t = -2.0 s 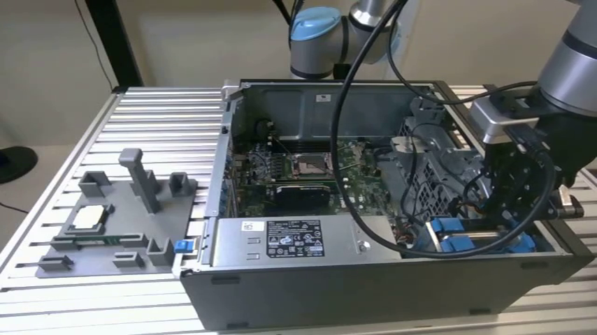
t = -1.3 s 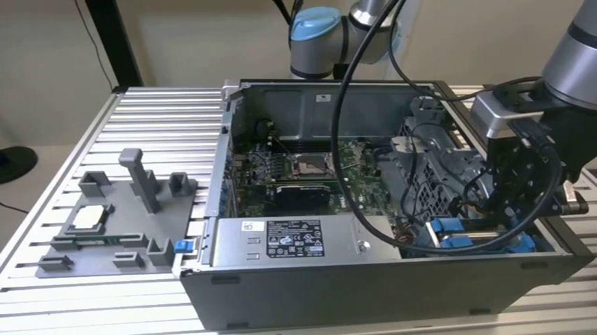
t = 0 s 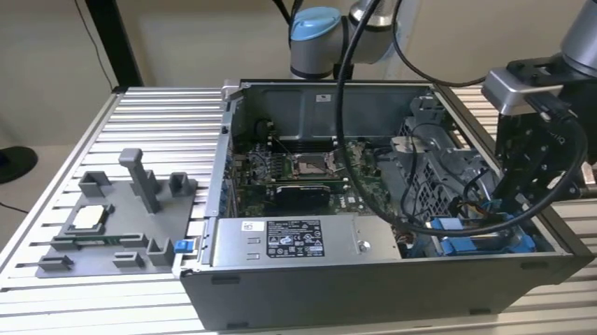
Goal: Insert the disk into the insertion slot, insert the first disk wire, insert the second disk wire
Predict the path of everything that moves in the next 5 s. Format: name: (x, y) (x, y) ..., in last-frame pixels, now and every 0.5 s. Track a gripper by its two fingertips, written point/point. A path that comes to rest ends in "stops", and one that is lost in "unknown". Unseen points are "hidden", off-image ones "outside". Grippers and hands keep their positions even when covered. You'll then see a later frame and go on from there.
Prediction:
gripper: (492, 169)/(532, 222) (498, 168)/(540, 221) (504, 167)/(548, 220) (508, 166)/(552, 218) (508, 166)/(552, 218) (503, 166)/(547, 218) (507, 165)/(550, 216) (505, 165)/(548, 216) (502, 166)/(544, 216) stops

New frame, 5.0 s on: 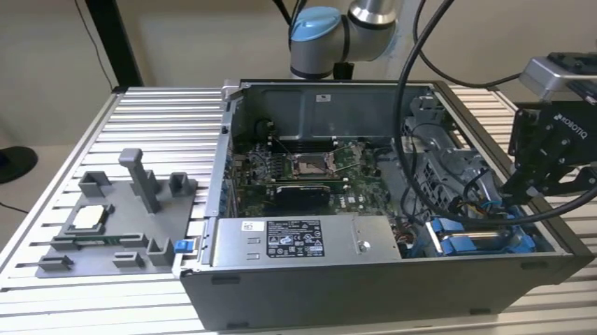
black disk wire with blue connector: (476, 191) (476, 191) (476, 191) (476, 191) (476, 191) (473, 190) (471, 189) (468, 187) (465, 185) (463, 183) (465, 189)
gripper: (500, 165)/(541, 215) (499, 166)/(540, 216) (503, 176)/(531, 209) (512, 196)/(512, 196) (511, 196)/(511, 196) (507, 195)/(507, 195) (503, 193)/(503, 193) (497, 191)/(497, 191) (491, 185)/(491, 185) (491, 185)/(491, 185) (497, 196)/(497, 196)

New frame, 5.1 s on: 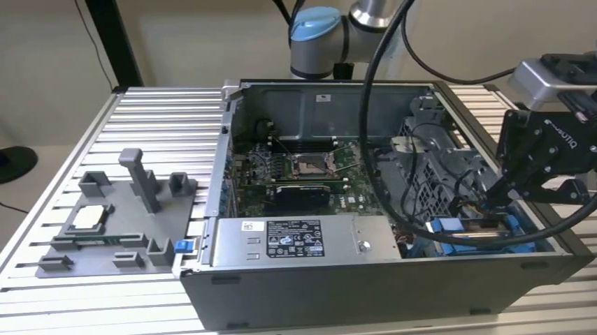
gripper: (496, 197)/(496, 197) (492, 197)/(492, 197) (486, 186)/(486, 186) (493, 194)/(493, 194) (490, 199)/(490, 199) (487, 197)/(487, 197) (486, 193)/(486, 193) (488, 196)/(488, 196) (489, 197)/(489, 197) (491, 200)/(491, 200) (489, 202)/(489, 202)

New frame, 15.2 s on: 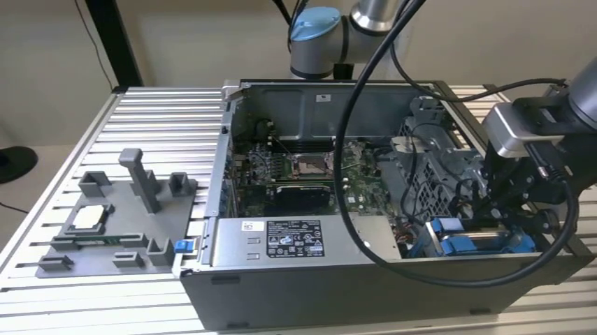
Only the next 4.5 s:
gripper: (482, 211)/(482, 211) (486, 208)/(486, 208) (489, 214)/(489, 214) (487, 213)/(487, 213) (491, 208)/(491, 208) (484, 171)/(522, 231) (493, 171)/(531, 230) (500, 173)/(540, 232) (503, 176)/(543, 235) (503, 179)/(542, 239)

